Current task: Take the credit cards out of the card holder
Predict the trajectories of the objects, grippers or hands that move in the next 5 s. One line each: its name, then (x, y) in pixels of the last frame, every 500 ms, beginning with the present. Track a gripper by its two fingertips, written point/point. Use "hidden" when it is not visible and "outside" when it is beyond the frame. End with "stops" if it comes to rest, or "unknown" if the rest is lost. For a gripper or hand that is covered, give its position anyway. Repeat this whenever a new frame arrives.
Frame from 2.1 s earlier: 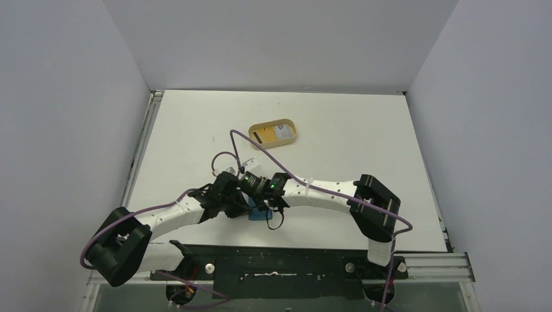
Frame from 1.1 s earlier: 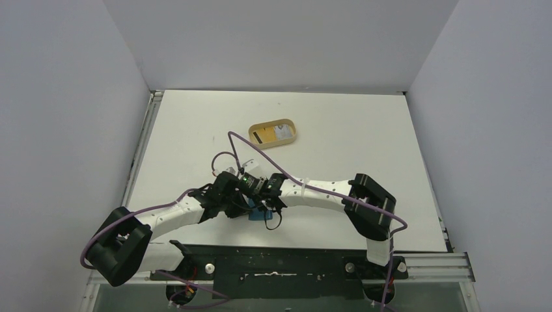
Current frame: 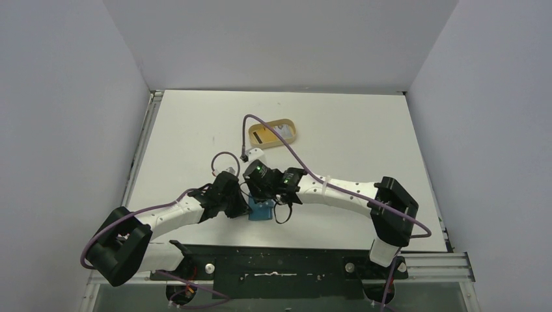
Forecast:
robot's right gripper: (254, 194)/(258, 192) (265, 199)/(268, 197) (260, 200)/(264, 197) (260, 200)/(263, 198) (264, 204)/(267, 202) stops

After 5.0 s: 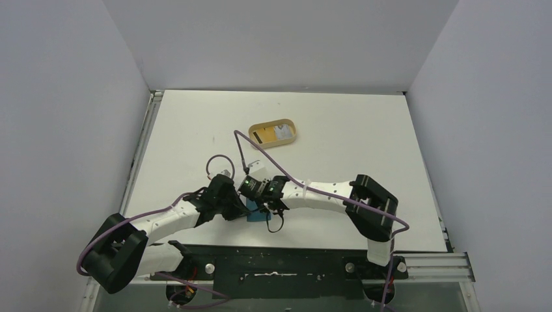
blue card holder: (258, 208) (258, 208) (258, 208) (258, 208) (258, 208) (258, 208) (257, 207) (256, 207) (254, 206) (257, 200) (263, 192)
robot's left gripper: (249, 213)/(249, 213) (249, 213)/(249, 213) (249, 213)/(249, 213) (249, 213)/(249, 213) (249, 213)/(249, 213) (249, 213)/(249, 213) (248, 213)/(248, 213) (246, 213)/(246, 213) (244, 212)/(244, 212) (250, 201)/(250, 201) (252, 186)/(268, 178)
robot's right gripper: (267, 203)/(267, 203) (258, 200)/(258, 200) (255, 203)/(255, 203) (257, 206)/(257, 206) (256, 206)/(256, 206) (255, 206)/(255, 206) (251, 206)/(251, 206) (246, 202)/(255, 200) (255, 185)/(264, 182) (274, 195)/(283, 192) (290, 179)/(300, 177)

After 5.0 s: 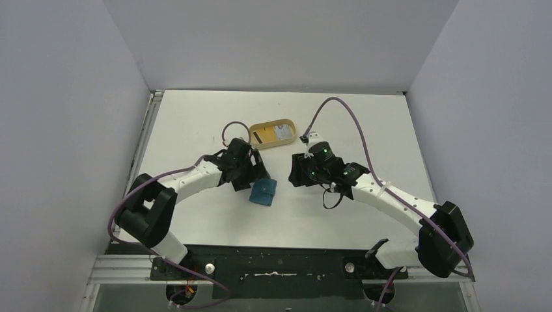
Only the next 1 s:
robot's left gripper: (251, 185)/(269, 176) (216, 154)/(234, 146) (191, 152)/(212, 146)
robot's right gripper: (290, 179)/(300, 176) (292, 179)/(314, 176) (298, 169)/(320, 167)

